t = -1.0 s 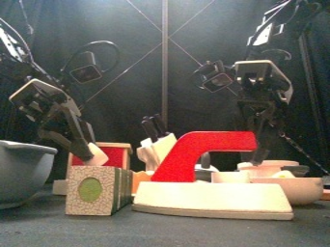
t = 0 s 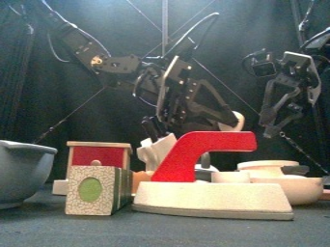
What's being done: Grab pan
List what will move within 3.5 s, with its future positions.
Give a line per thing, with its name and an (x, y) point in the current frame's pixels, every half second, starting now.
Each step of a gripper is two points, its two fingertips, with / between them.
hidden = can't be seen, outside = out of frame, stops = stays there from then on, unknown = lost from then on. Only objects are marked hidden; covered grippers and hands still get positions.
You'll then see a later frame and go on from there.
pink pan with gray handle: (281, 190) (281, 190) (281, 190) (281, 190) (281, 190) (282, 188) (288, 182) (290, 180)
small white cup: (231, 123) (240, 143) (248, 163) (255, 178) (255, 178) (245, 178) (207, 176) (207, 176)
toy fried egg: (283, 178) (285, 179) (288, 179) (291, 180) (295, 179) (292, 177) (284, 170) (305, 169)
left gripper: (237, 124)/(230, 129) (219, 112)/(216, 113) (202, 100)/(203, 96) (177, 79)/(180, 72) (126, 22)/(123, 20) (110, 3)/(106, 0) (110, 4)/(108, 0) (112, 3)/(109, 0)
right gripper: (263, 125)/(269, 137) (281, 140)/(287, 147) (298, 154)/(306, 157) (311, 167)/(320, 167) (308, 179)/(317, 179) (299, 183)/(309, 183) (296, 177)/(305, 177) (290, 166)/(297, 165)

